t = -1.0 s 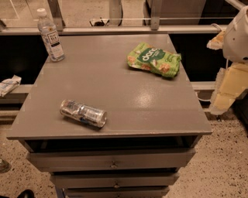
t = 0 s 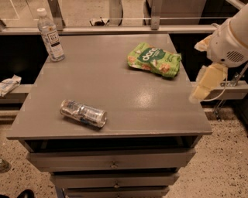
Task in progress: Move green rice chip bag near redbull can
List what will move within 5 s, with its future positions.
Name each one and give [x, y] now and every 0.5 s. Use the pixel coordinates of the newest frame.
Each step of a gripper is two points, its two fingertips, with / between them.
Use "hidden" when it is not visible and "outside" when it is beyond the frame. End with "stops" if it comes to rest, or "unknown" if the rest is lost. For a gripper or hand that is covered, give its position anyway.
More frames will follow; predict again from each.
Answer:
robot gripper with yellow fingers: [193, 101]/[196, 47] [179, 88]/[186, 46] [166, 76]/[176, 44] [156, 67]/[167, 45] [155, 64]/[162, 49] [153, 61]/[156, 54] [150, 61]/[152, 57] [147, 64]/[148, 60] [154, 62]/[155, 58] [160, 68]/[165, 52] [160, 73]/[177, 40]

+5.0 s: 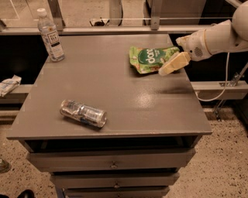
green rice chip bag: [156, 60] [156, 60] [156, 60] [156, 59] [154, 60] [152, 63] [149, 66] [140, 76] [132, 85] [128, 88] [127, 88]
robot gripper with yellow fingers: [160, 73]/[177, 40] [159, 73]/[175, 40] [158, 72]/[174, 39] [159, 71]/[174, 43] [160, 68]/[171, 46] [158, 67]/[164, 52] [154, 67]/[159, 54] [145, 75]/[151, 61] [137, 84]/[143, 69] [133, 87]/[138, 73] [131, 90]/[138, 71]

